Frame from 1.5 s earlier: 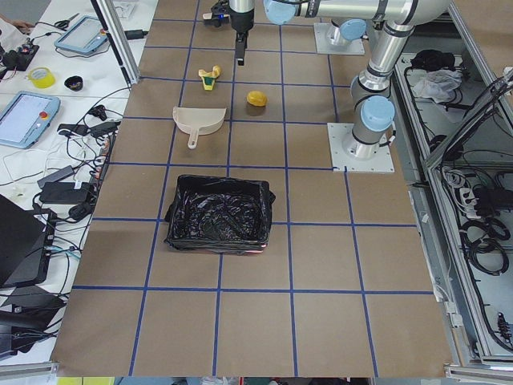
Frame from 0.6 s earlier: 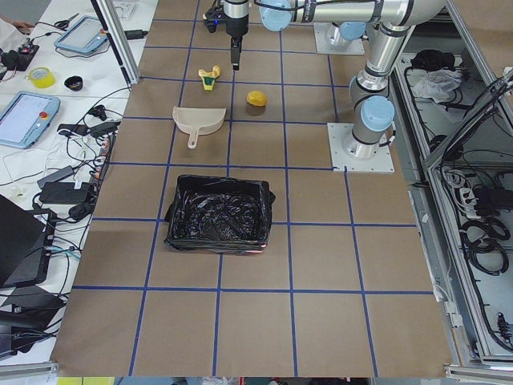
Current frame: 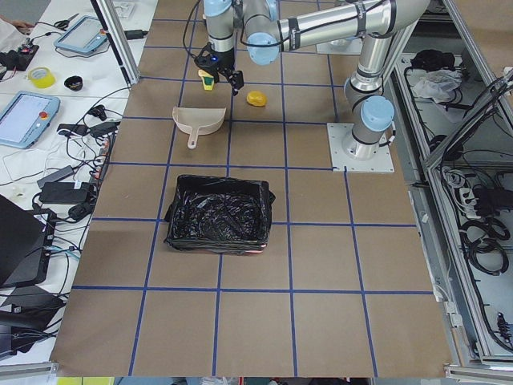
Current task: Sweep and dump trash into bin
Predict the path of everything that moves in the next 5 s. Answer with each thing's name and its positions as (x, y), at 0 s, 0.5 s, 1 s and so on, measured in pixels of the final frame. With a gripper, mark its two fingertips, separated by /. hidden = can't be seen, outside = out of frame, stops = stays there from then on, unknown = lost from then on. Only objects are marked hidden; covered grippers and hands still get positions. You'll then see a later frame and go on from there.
beige dustpan: (199, 123) (199, 123) (199, 123) (199, 123) (199, 123) (199, 123) (198, 119) (198, 115) (199, 111) stops
beige hand brush with black bristles: hidden hidden (224, 16) (224, 16) (224, 16) (224, 16) (225, 16) (225, 15) (228, 25) (230, 38) (226, 48)
robot's left gripper: (235, 94)/(218, 83) (217, 110)/(195, 103) (203, 120)/(181, 115) (200, 133)/(178, 129) (201, 139)/(179, 137) (204, 141)/(183, 139) (198, 141)/(190, 140) (194, 136)/(186, 135) (191, 125)/(184, 123) (194, 125)/(187, 124) (195, 127)/(187, 126)
robot's right gripper: (250, 17)/(248, 6) (252, 12)/(247, 4) (249, 6)/outside (249, 8)/(243, 1) (249, 11)/(244, 5) (249, 12)/(244, 7) (248, 10)/(246, 8) (249, 8)/(248, 6) (252, 21)/(252, 18) (255, 41)/(256, 37) (248, 66)/(249, 63)

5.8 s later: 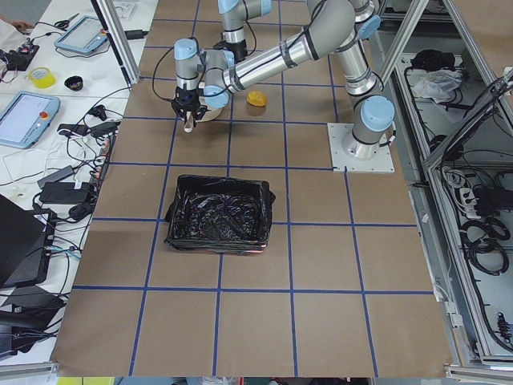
beige dustpan: (201, 108) (206, 113) (211, 118) (230, 120) (246, 120) (248, 120) (247, 119) (246, 119) (240, 104) (235, 111) (232, 130)
beige hand brush with black bristles: (220, 65) (225, 55) (231, 45) (254, 51) (272, 63) (274, 73) (272, 75) (270, 77) (264, 58) (250, 37) (232, 16)
yellow and green sponge: hidden hidden hidden hidden hidden hidden hidden hidden (240, 99) (236, 112) (230, 132)
orange-yellow potato-shaped lump: (256, 99) (256, 99) (256, 99) (256, 99) (256, 99) (256, 100) (254, 105) (251, 110) (244, 96) (238, 102) (234, 120)
robot's left gripper: (194, 126)/(187, 125) (192, 126)/(184, 124) (201, 138)/(194, 136) (226, 139)/(218, 138) (240, 139)/(232, 138) (241, 141)/(234, 140) (240, 141)/(233, 140) (239, 140)/(232, 139) (234, 127)/(226, 126) (217, 123)/(208, 121) (211, 153)/(201, 150)
robot's right gripper: (245, 88)/(245, 85) (249, 65)/(250, 61) (265, 43)/(266, 39) (287, 57)/(291, 53) (297, 75)/(299, 72) (297, 90)/(298, 87) (295, 101)/(297, 98) (291, 95)/(293, 92) (286, 66)/(287, 61) (265, 40)/(266, 36) (253, 15)/(254, 11)

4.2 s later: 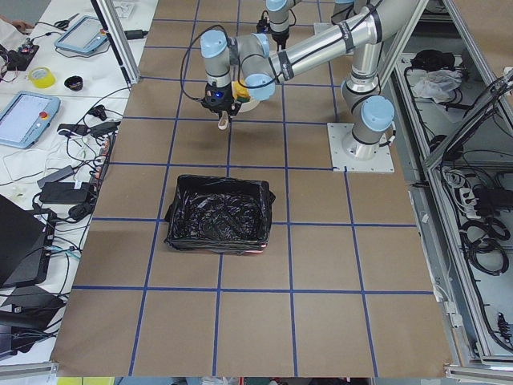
beige dustpan: (237, 99) (234, 117) (231, 136) (227, 165) (219, 188) (205, 198) (191, 194) (181, 187) (180, 175) (177, 183) (178, 180)
beige hand brush with black bristles: (261, 51) (244, 30) (228, 10) (227, 9) (226, 11) (225, 14) stops
yellow and green sponge: (240, 99) (234, 118) (228, 139) (222, 170) (212, 195) (200, 205) (192, 202) (187, 198) (187, 193) (196, 204) (201, 204)
curved pale yellow bread piece: hidden hidden (219, 132) (212, 163) (204, 186) (195, 193) (193, 189) (203, 196) (236, 224) stops
orange-yellow potato-shaped lump: (240, 90) (237, 108) (233, 126) (230, 157) (223, 182) (219, 194) (229, 199) (239, 203) (245, 204) stops
robot's left gripper: (228, 120)/(221, 119) (214, 132)/(205, 130) (211, 165)/(201, 162) (206, 199)/(196, 195) (184, 220)/(175, 214) (167, 227)/(159, 219) (148, 210)/(142, 201) (134, 195)/(131, 183) (137, 178)/(137, 167) (140, 166)/(144, 155) (144, 162)/(148, 151)
robot's right gripper: (281, 57)/(282, 52) (259, 31)/(260, 26) (251, 10)/(252, 7) (251, 5)/(251, 2) (250, 11)/(250, 8) (249, 14)/(249, 12) (248, 15)/(247, 12) (246, 14)/(246, 11) (244, 12)/(244, 2) outside outside

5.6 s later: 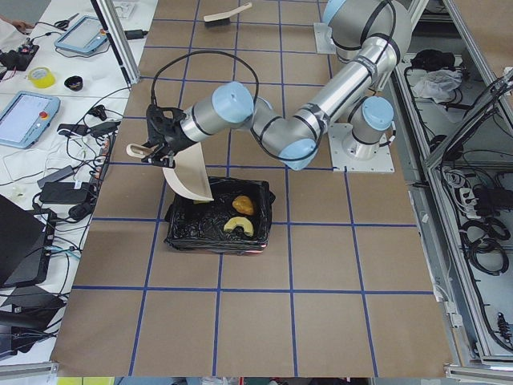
beige dustpan: (184, 169) (189, 146) (194, 122) (196, 117) (198, 118) (198, 119) (196, 120) (194, 121) (194, 122) (196, 124) (198, 126)
robot's left gripper: (144, 161)/(143, 150) (150, 136)/(145, 128) (168, 130)/(160, 124) (190, 130)/(182, 127) (199, 135)/(191, 134) (192, 138)/(184, 137) (191, 141)/(184, 140) (192, 141)/(184, 140) (194, 141)/(186, 140) (198, 145)/(189, 145) (199, 139)/(190, 138)

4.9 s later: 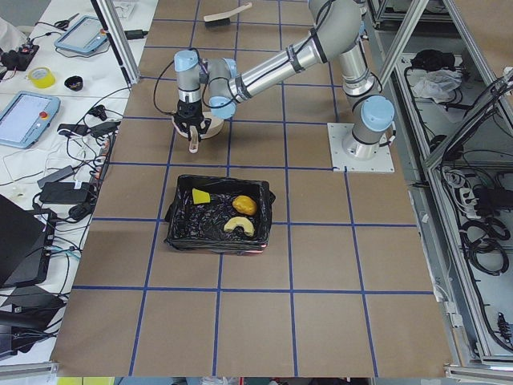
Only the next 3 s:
robot's left gripper: (199, 142)/(191, 141) (196, 132)/(186, 129) (191, 121)/(180, 110) (195, 99)/(190, 84) (211, 88)/(208, 71) (220, 74)/(222, 58) (227, 65)/(230, 49)

